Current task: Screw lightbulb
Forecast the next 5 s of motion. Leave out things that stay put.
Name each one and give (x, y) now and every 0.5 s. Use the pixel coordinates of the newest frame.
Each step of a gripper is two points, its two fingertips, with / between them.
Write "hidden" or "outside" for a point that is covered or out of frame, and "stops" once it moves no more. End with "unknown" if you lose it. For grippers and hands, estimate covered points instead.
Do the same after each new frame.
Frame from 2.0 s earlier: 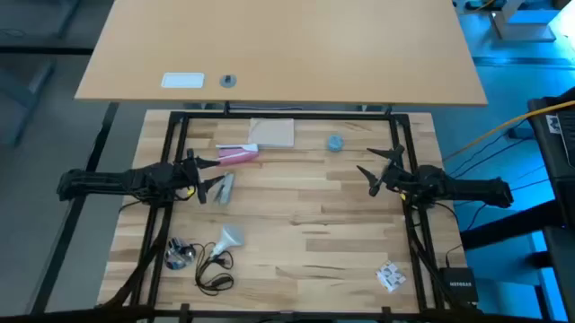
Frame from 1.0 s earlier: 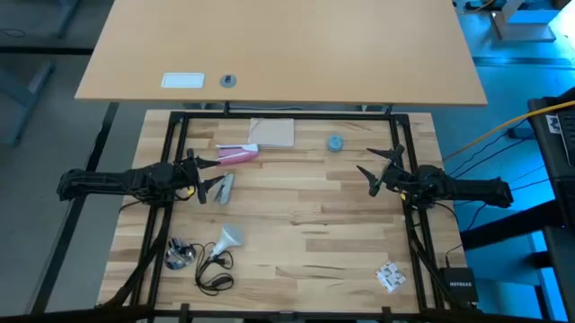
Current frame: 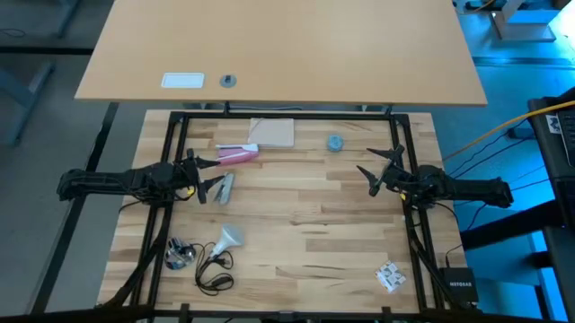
white light bulb: (228, 240) (228, 240) (228, 240) (228, 240) (228, 240) (228, 240) (228, 235) (228, 223) (228, 211) (229, 204) (230, 204)
robot's left gripper: (220, 164)/(224, 176) (221, 161)/(223, 168) (220, 158)/(221, 162) (233, 177)/(233, 181) (245, 187)/(245, 196) (220, 215)/(228, 219) (223, 249)/(232, 254) (227, 241)/(236, 248) (238, 219)/(246, 226) (206, 192)/(216, 202) (210, 198)/(218, 208)

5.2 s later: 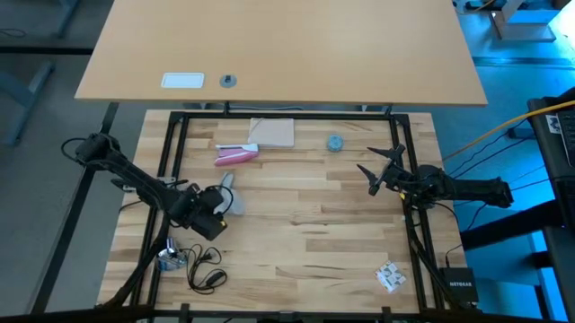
white light bulb: (230, 205) (232, 198) (235, 194) (241, 192) (247, 190) (253, 185) (260, 176) (263, 163) (261, 149) (258, 140) (257, 138)
robot's left gripper: (214, 201)/(222, 212) (224, 197)/(231, 208) (226, 191)/(234, 200) (231, 190)/(238, 197) (238, 192)/(244, 197) (255, 192)/(260, 196) (262, 182)/(267, 186) (263, 166)/(267, 169) (260, 155)/(265, 158) (255, 142)/(260, 144) (254, 139)/(259, 141)
robot's right gripper: (357, 165)/(367, 149) (357, 165)/(367, 149) (357, 165)/(367, 149) (357, 165)/(367, 149) (356, 169)/(364, 152) (354, 185)/(358, 166) (354, 190)/(356, 170) (344, 190)/(345, 170) (298, 209)/(293, 193) (275, 229)/(266, 216) (251, 244)/(241, 236)

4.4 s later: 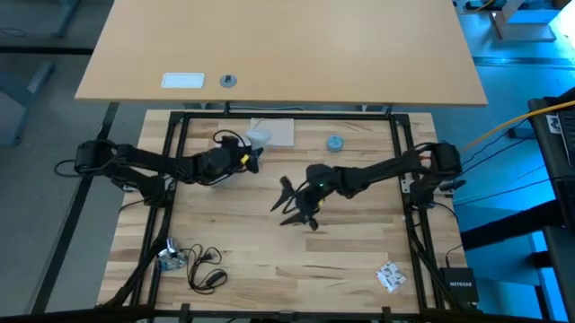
robot's right gripper: (279, 227)/(270, 214) (255, 242)/(245, 233) (238, 253)/(227, 247) (222, 263)/(213, 260) (222, 249)/(214, 248) (225, 259)/(217, 259) (224, 260)/(218, 261) (223, 246)/(218, 246) (223, 256)/(218, 256) (226, 258)/(222, 258) (229, 266)/(224, 266)

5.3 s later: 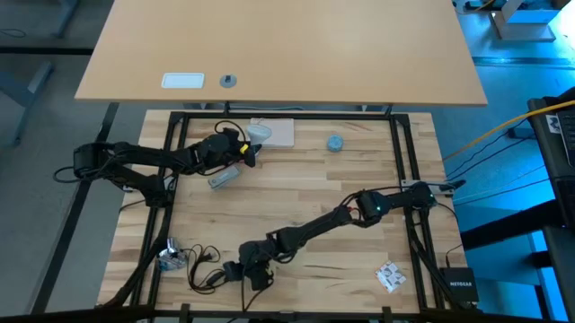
white light bulb: (258, 135) (258, 135) (259, 135) (259, 135) (249, 123) (242, 124) stops
chrome lamp socket with black cord: (190, 264) (190, 264) (190, 264) (190, 264) (190, 264) (190, 264) (191, 263) (194, 260) (199, 252) (211, 238) (240, 212)
robot's left gripper: (255, 143)/(260, 146) (255, 143)/(260, 146) (256, 142)/(261, 144) (256, 141)/(261, 144) (248, 129)/(253, 133) (238, 131)/(243, 135) stops
robot's right gripper: (233, 280)/(229, 282) (232, 278)/(227, 279) (232, 275)/(231, 275) (227, 266)/(227, 266) (213, 270)/(213, 270) (209, 259)/(208, 259) (215, 248)/(209, 247) (223, 244)/(216, 245) (237, 234)/(230, 236) (248, 213)/(241, 215) (280, 195)/(273, 196)

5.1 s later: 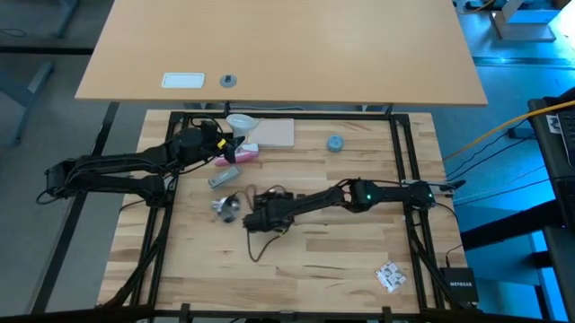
chrome lamp socket with black cord: (246, 207) (258, 197) (259, 199) (259, 199) (260, 199) (262, 198) (270, 201) (278, 212) (281, 216) stops
robot's right gripper: (288, 195)/(281, 195) (291, 201)/(283, 200) (264, 200)/(256, 197) (242, 195)/(235, 191) (237, 191)/(231, 187) (243, 192)/(236, 188) (267, 193)/(260, 190) (271, 199)/(264, 196) (269, 202)/(262, 198) (269, 208)/(261, 204) (299, 171)/(291, 164)

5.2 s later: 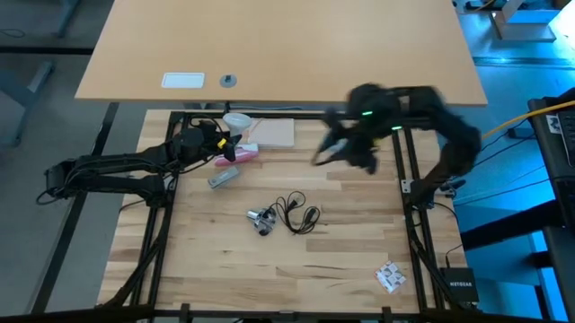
robot's right gripper: (331, 161)/(324, 153) (346, 196)/(338, 190) (297, 177)/(296, 168) (276, 183)/(274, 175) (269, 200)/(263, 194) (269, 207)/(263, 201) (270, 213)/(264, 208) (266, 217)/(260, 211) (264, 218)/(263, 216) (261, 212)/(260, 211) (259, 179)/(259, 179)

